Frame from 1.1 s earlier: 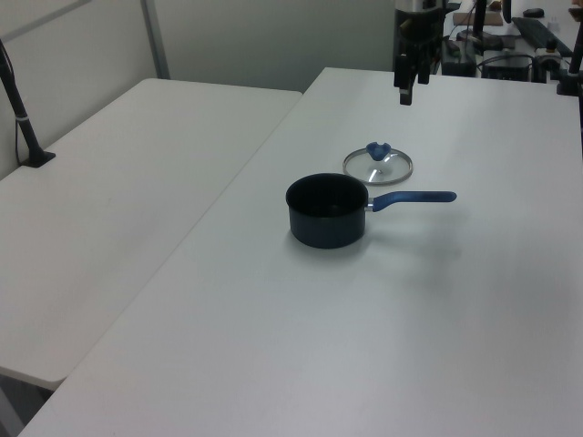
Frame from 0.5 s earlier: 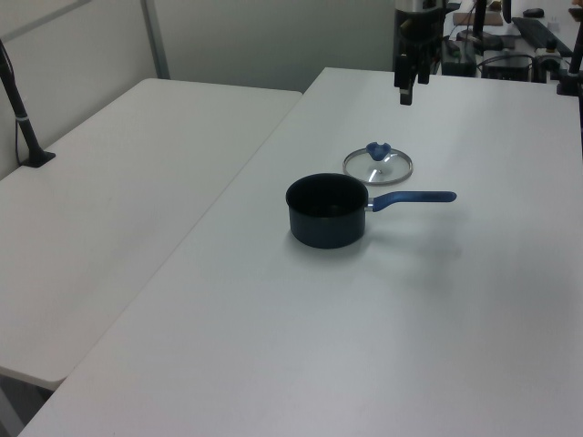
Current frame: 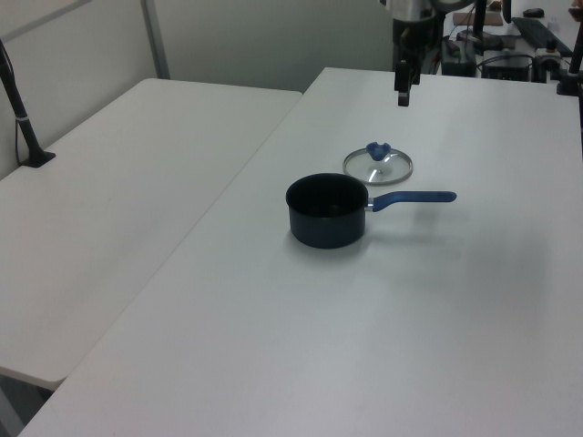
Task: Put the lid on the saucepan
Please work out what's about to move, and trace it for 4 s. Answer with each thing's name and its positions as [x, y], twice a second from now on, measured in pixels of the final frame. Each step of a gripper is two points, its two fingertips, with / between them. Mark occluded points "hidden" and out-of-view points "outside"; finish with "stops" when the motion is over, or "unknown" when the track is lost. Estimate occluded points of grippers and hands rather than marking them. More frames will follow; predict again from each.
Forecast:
glass lid with blue knob: [378, 164] [378, 164] [378, 164] [378, 164] [378, 164] [376, 157] [365, 135] [333, 168] [327, 188]
robot gripper: [404, 106]/[415, 85] [386, 136]/[397, 115] [374, 154]/[384, 133] [370, 161]/[380, 143] [371, 161]/[380, 144] [373, 153]/[378, 144] [362, 130]/[368, 121] [332, 163]/[338, 152] [324, 183]/[331, 172]

